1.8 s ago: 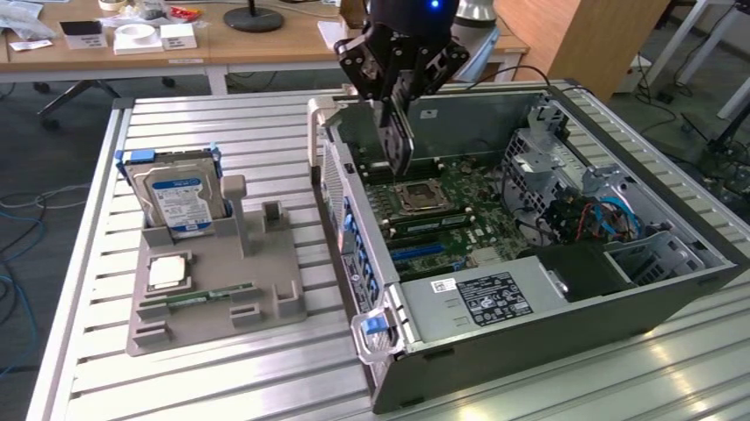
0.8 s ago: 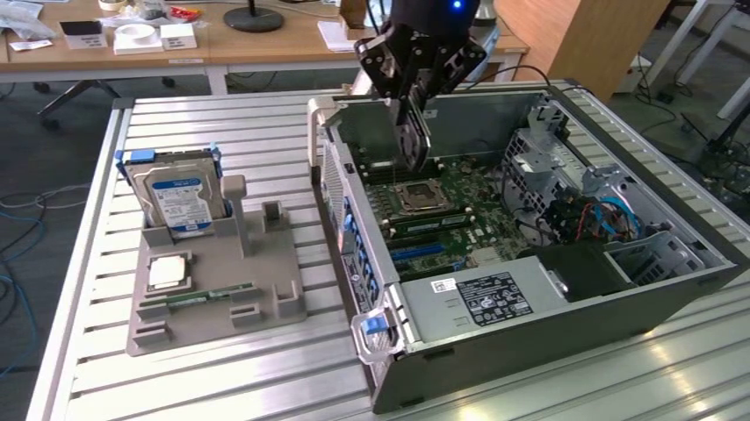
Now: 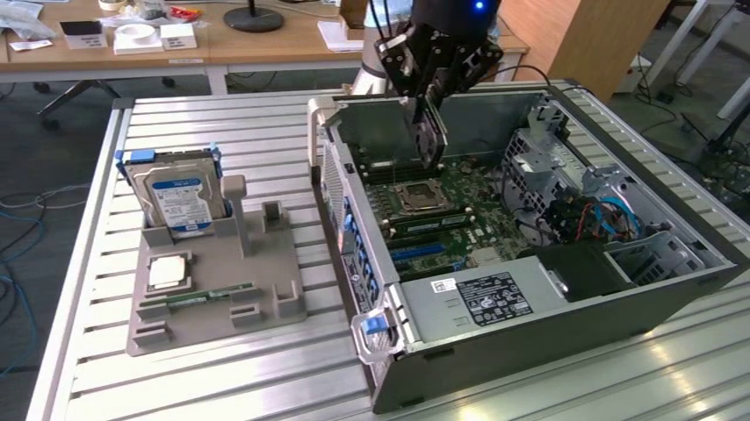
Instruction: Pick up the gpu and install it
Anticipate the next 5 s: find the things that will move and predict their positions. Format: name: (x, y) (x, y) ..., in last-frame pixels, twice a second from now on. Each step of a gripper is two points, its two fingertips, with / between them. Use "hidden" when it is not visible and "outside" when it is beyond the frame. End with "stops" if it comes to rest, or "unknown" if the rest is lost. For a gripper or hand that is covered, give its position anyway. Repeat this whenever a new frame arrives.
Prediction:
graphics card: (428, 119) (438, 117) (457, 114) (466, 112) (474, 111) (482, 110) (488, 110) (492, 109) (496, 109) stops
gripper: (426, 116)/(412, 117) (435, 115)/(421, 116) (452, 113)/(439, 114) (468, 112)/(455, 113) (475, 111)/(463, 112) (483, 110)/(470, 111) (489, 109)/(477, 110) (494, 109)/(482, 110) (499, 109)/(486, 110) (503, 108)/(490, 109) (506, 108)/(494, 109)

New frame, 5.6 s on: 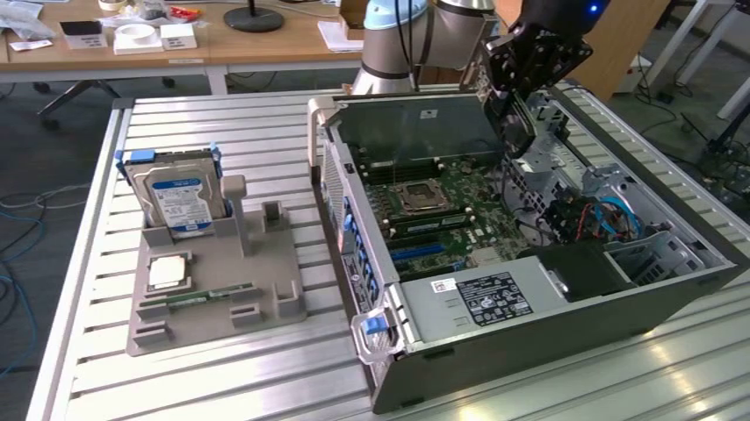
graphics card: (505, 108) (508, 107) (512, 106) (517, 105) (517, 105) (518, 105) (519, 105) (520, 105) (525, 104) (530, 104) (533, 103)
gripper: (510, 108)/(498, 109) (514, 107)/(502, 108) (518, 107)/(507, 108) (522, 107)/(510, 108) (524, 107)/(513, 107) (524, 107)/(513, 107) (524, 107)/(513, 107) (526, 106)/(514, 107) (530, 106)/(519, 107) (537, 105)/(526, 106) (541, 105)/(530, 106)

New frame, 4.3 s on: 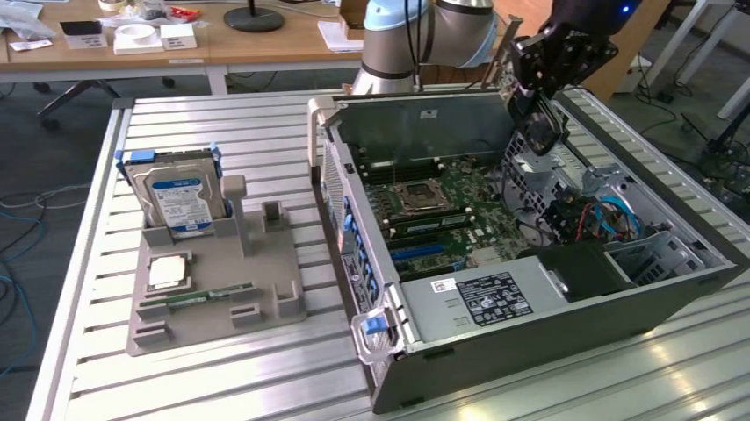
graphics card: (529, 104) (531, 103) (533, 103) (535, 103) (537, 104) (540, 106) stops
gripper: (535, 106)/(523, 107) (541, 105)/(529, 106) (541, 105)/(530, 106) (544, 108)/(532, 109) (546, 110)/(535, 111) (549, 112)/(537, 113) stops

